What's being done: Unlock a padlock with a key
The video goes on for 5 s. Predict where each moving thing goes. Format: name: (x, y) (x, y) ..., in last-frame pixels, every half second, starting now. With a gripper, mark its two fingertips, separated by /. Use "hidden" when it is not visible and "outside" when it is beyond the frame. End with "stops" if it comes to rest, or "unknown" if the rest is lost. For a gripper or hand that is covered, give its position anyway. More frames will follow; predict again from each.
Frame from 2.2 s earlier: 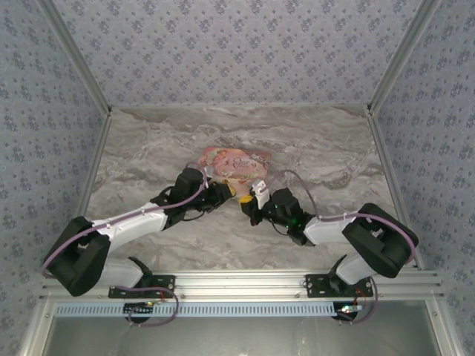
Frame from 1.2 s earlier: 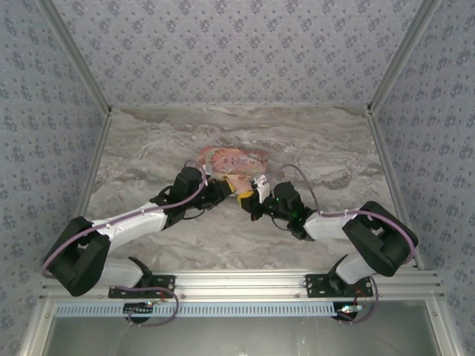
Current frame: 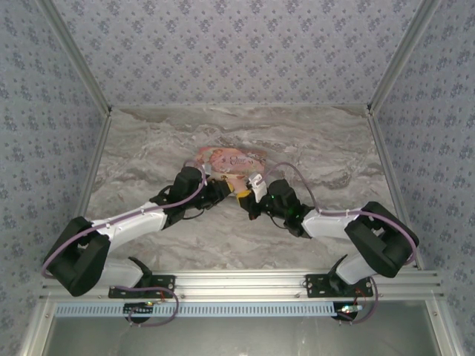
pink illustrated tin box: (230, 170) (230, 169) (231, 169) (233, 169) (234, 169) (232, 169) (244, 179) stops
small blue padlock: (235, 194) (235, 193) (232, 192) (230, 192) (228, 191) (234, 192) (229, 204) (232, 205) (231, 204) stops
robot's left gripper: (231, 190)/(233, 188) (231, 189)/(233, 187) (238, 195)/(239, 193) (224, 197)/(234, 192) (241, 163)/(258, 164) (261, 169)/(279, 174) (266, 189)/(282, 195) (238, 183)/(262, 194) (203, 207)/(223, 209) (218, 206)/(233, 209) (225, 200)/(237, 203)
robot's right gripper: (237, 195)/(237, 195) (238, 194)/(238, 193) (243, 186)/(243, 186) (250, 187)/(250, 186) (295, 189)/(295, 189) (318, 203)/(318, 203) (321, 205)/(321, 205) (295, 203)/(295, 203) (265, 197)/(265, 197) (262, 190)/(262, 190) (263, 190)/(263, 190)

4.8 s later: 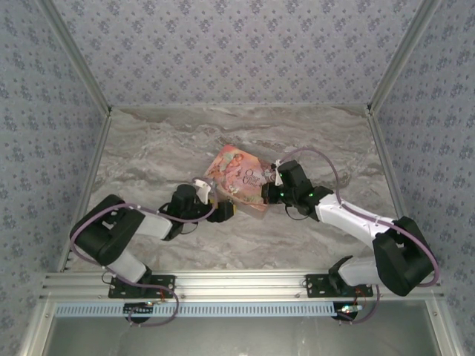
robot's left gripper: (224, 202)/(237, 205) (228, 200)/(240, 203) (234, 202)/(244, 205) (237, 204)/(244, 205) (237, 203)/(242, 203) (238, 202)/(241, 201) (239, 198)/(242, 197) stops
robot's right gripper: (263, 190)/(263, 190) (263, 190)/(264, 190) (264, 190)/(264, 190) (264, 190)/(265, 190) (265, 191)/(266, 191) (268, 189)/(269, 189) (263, 215)/(263, 214) (254, 213)/(254, 213) (251, 209)/(251, 209) stops

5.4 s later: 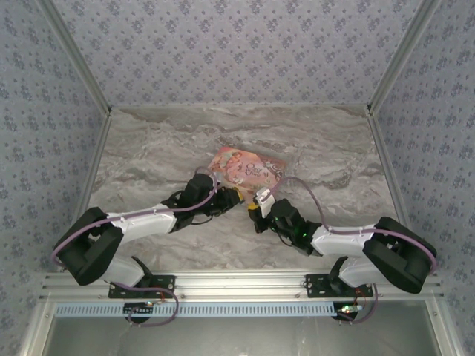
robot's right gripper: (249, 206)/(249, 206) (249, 207)/(249, 207) (249, 206)/(249, 206) (248, 205)/(248, 205) (248, 201)/(248, 201) (248, 195)/(248, 195) (244, 193)/(244, 193) (250, 206)/(250, 206) (248, 206)/(249, 206) (245, 205)/(245, 205) (243, 205)/(243, 205)

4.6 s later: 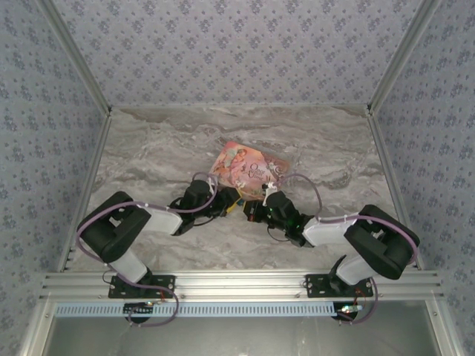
robot's right gripper: (244, 205)/(244, 205) (243, 204)/(243, 205) (243, 203)/(252, 204) (249, 217)/(260, 207) (241, 213)/(249, 203) (237, 209)/(243, 201) (236, 204)/(239, 200) (236, 202)/(237, 202) (236, 201)/(236, 201) (236, 202)/(237, 201) (239, 205)/(239, 204)

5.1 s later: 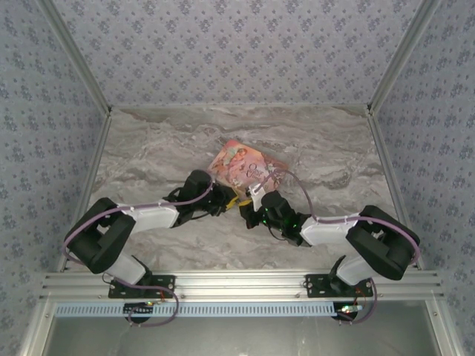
pink illustrated tin box: (247, 171) (248, 172) (248, 173) (249, 174) (249, 174) (249, 174) (242, 174) (239, 175) stops
robot's left gripper: (237, 197)/(239, 194) (227, 206)/(235, 195) (202, 197)/(214, 185) (191, 188)/(207, 175) (193, 165)/(212, 154) (215, 167)/(231, 158) (208, 177)/(225, 170) (200, 192)/(218, 184) (185, 192)/(206, 183) (182, 191)/(203, 182) (180, 192)/(200, 182)
robot's right gripper: (240, 205)/(240, 205) (246, 208)/(246, 208) (247, 208)/(247, 208) (252, 209)/(259, 213) (274, 193)/(292, 203) (263, 182)/(280, 190) (256, 173)/(273, 177) (257, 169)/(278, 169) (254, 203)/(272, 197) (242, 215)/(256, 210) (244, 210)/(255, 207)

